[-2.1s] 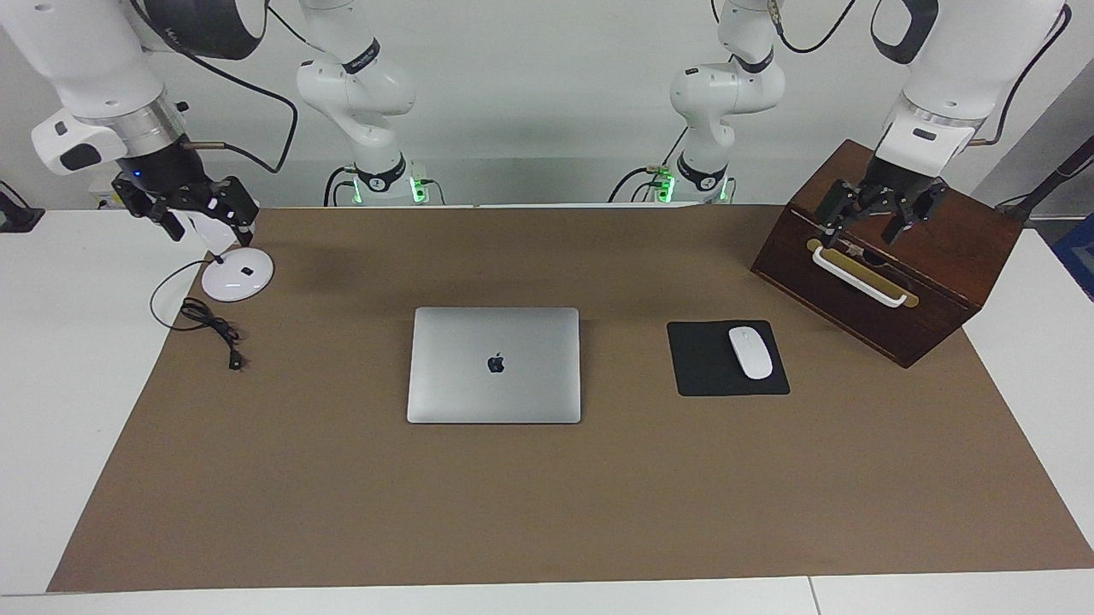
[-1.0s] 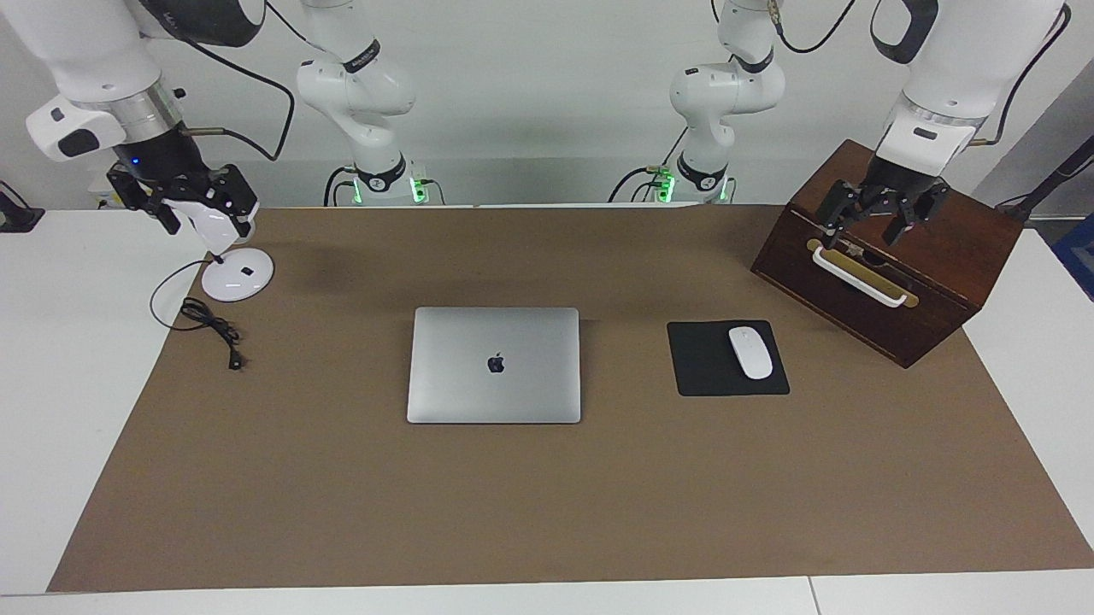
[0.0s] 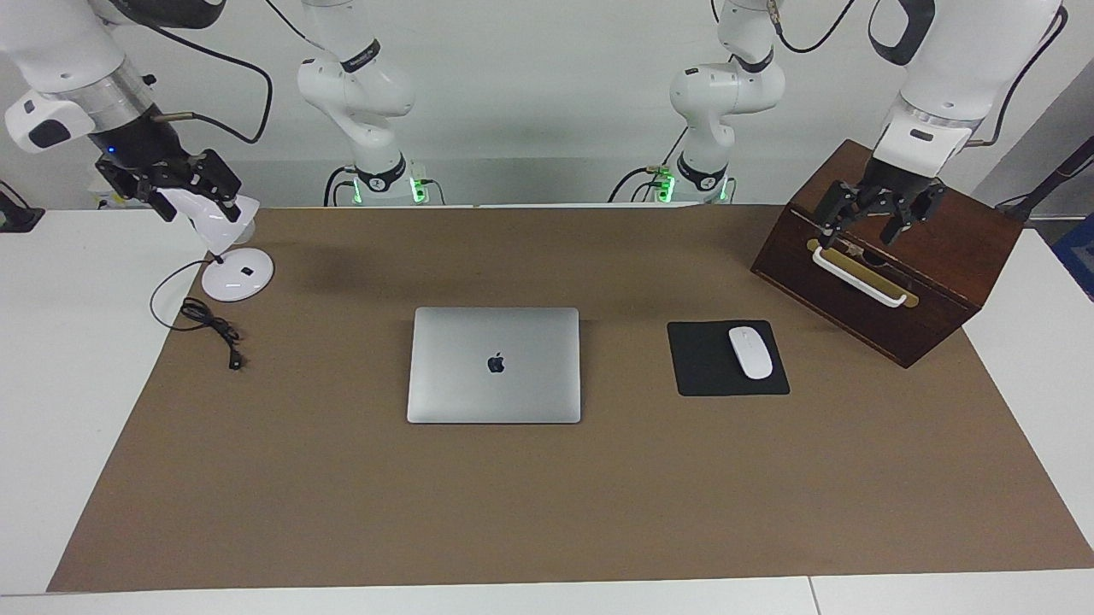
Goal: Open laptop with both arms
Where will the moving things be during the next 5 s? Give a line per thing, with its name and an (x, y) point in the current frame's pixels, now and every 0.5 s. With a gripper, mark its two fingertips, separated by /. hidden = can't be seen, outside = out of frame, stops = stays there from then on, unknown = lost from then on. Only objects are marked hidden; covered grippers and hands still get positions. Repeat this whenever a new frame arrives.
robot's left gripper: (828, 244)/(885, 239) (828, 245)/(884, 240) (827, 245)/(883, 240) (826, 245)/(882, 240) (827, 246)/(884, 241) (827, 246)/(884, 241) (829, 251)/(877, 245) (805, 265)/(806, 264) (738, 277)/(739, 277) (680, 282)/(681, 283) (635, 296)/(635, 296)
robot's right gripper: (173, 217)/(233, 217) (187, 236)/(245, 236) (237, 266)/(280, 268) (322, 282)/(351, 291) (389, 269)/(411, 279) (437, 260)/(459, 269) (452, 262)/(473, 273) (464, 279)/(483, 292) (467, 287)/(485, 301) (466, 293)/(484, 307) (464, 296)/(482, 311)

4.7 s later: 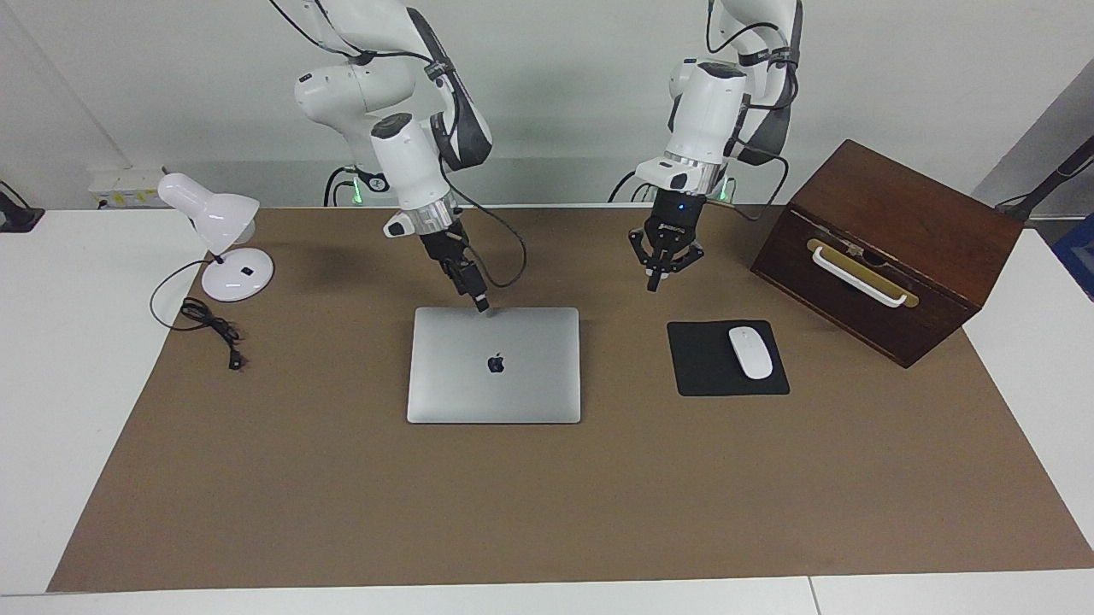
robot's left gripper: (653, 290)/(654, 290) (616, 303)/(616, 303) (598, 303)/(599, 303) (584, 307)/(585, 307) (571, 329)/(572, 329) stops
robot's right gripper: (465, 294)/(483, 309) (462, 300)/(480, 315) (459, 307)/(475, 323) (455, 310)/(470, 327) (456, 311)/(471, 327) (457, 312)/(472, 329) (462, 320)/(477, 336) (466, 335)/(480, 350) (462, 355)/(474, 370) (454, 373)/(464, 388) (451, 383)/(460, 399)

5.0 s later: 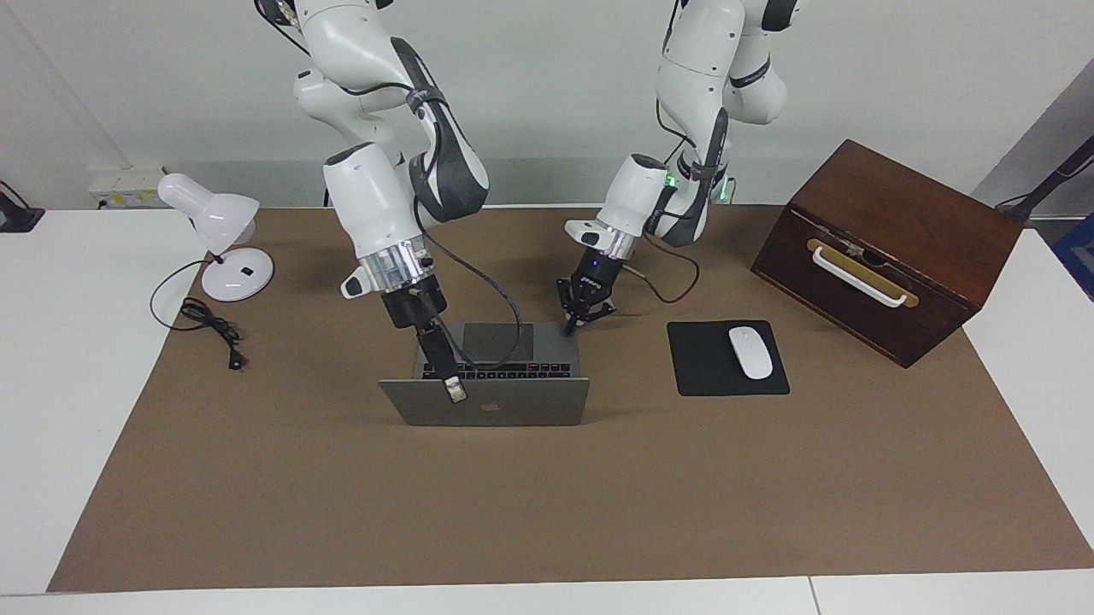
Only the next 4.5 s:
robot's left gripper: (569, 335)/(569, 335) (570, 335)/(570, 336) (577, 342)/(578, 343) (614, 326)/(614, 326) (683, 309)/(684, 309) (729, 274)/(764, 280) (798, 250)/(855, 252) (825, 226)/(884, 224) (811, 218)/(867, 215) (811, 218)/(866, 215)
robot's right gripper: (450, 383)/(459, 399) (469, 348)/(483, 363) (387, 339)/(417, 343) (266, 341)/(316, 337) (193, 246)/(256, 247) (195, 210)/(257, 214) (190, 211)/(252, 216) (188, 223)/(250, 229) (207, 242)/(266, 248) (212, 241)/(271, 246)

